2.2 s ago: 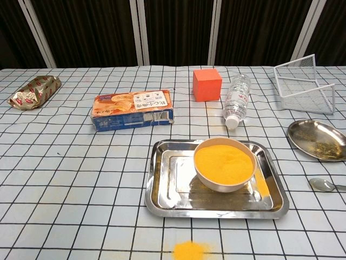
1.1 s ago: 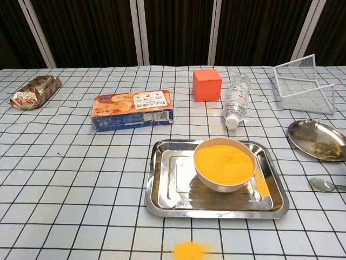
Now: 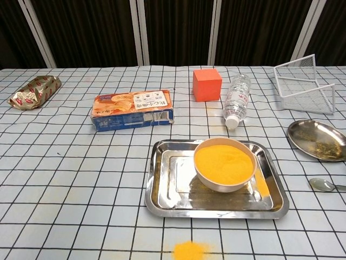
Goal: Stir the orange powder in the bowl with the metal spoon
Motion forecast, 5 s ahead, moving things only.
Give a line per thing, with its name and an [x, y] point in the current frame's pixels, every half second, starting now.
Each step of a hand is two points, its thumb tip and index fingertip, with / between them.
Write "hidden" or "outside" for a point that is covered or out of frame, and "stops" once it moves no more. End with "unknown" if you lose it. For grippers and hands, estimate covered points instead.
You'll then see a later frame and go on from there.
metal spoon: [341, 187] [341, 187] [341, 187] [341, 187] [341, 186] [340, 180] [339, 174] hidden [282, 134] [254, 152] [245, 160]
five-fingered robot hand: outside outside outside outside outside outside outside outside [313, 138]/[312, 134] [283, 154]/[282, 149] [276, 161]/[275, 157]

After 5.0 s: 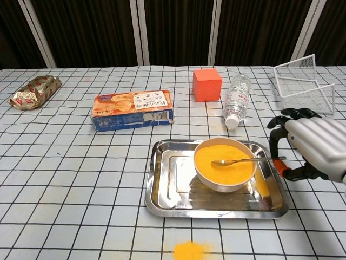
five-fingered robot hand: [276, 161]/[275, 157] [282, 161]/[271, 150] [292, 171]/[275, 138] [304, 172]/[291, 146] [300, 168]/[291, 152] [286, 167]/[278, 152] [280, 165]/[275, 153] [277, 164]/[273, 155] [276, 163]/[274, 155] stops

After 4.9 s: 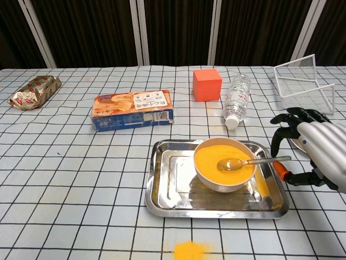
five-fingered robot hand: [275, 162]/[273, 156] [276, 159]/[273, 155] [277, 160]/[270, 147] [277, 162]/[264, 133] [283, 158]/[272, 149] [286, 157]/[276, 158] [286, 159]/[271, 139] [288, 167]/[279, 152] [284, 167]/[278, 157] [284, 166]/[279, 159] [287, 168]/[275, 144]

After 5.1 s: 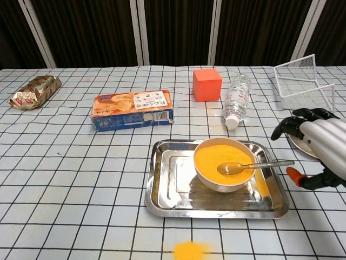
metal spoon: [252, 166] [252, 166] [252, 166] [252, 166] [252, 166] [252, 166] [252, 166] [252, 165] [254, 165] [252, 162] [246, 152]
five-fingered robot hand: [288, 168]/[273, 139] [284, 169]/[269, 143] [278, 164]/[270, 147] [278, 164]/[275, 152] [279, 167]/[277, 156] [280, 170]/[277, 159] [279, 170]/[276, 160] [278, 164]/[276, 160] [278, 164]/[277, 160] [277, 159]/[276, 158] [271, 146]/[269, 144]

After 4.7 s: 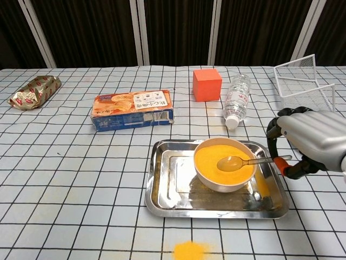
metal spoon: [251, 161] [243, 145] [246, 139] [252, 150] [249, 154] [242, 150] [237, 145] [244, 140] [254, 148] [249, 155] [246, 147]
five-fingered robot hand: [276, 159]/[275, 158] [267, 137]/[265, 136] [271, 123]/[268, 120] [273, 133]/[271, 131] [269, 138]/[267, 136] [259, 134]/[256, 132] [253, 128]/[250, 126] [262, 123]/[259, 121] [275, 132]/[272, 129] [269, 141]/[267, 139] [265, 132]/[262, 130]

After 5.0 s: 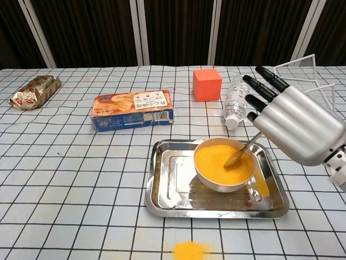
metal spoon: [246, 147] [246, 140] [251, 135] [247, 135] [238, 135] [236, 136] [232, 145] [239, 149] [240, 139] [240, 136] [240, 144]
five-fingered robot hand: [265, 132]/[262, 130] [266, 124]/[263, 122] [272, 119]/[270, 117] [267, 120]/[264, 118] [259, 120]/[256, 118] [257, 122]/[254, 120] [254, 136]/[251, 134] [261, 136]/[258, 134] [262, 125]/[259, 123] [263, 124]/[260, 121] [264, 135]/[261, 133]

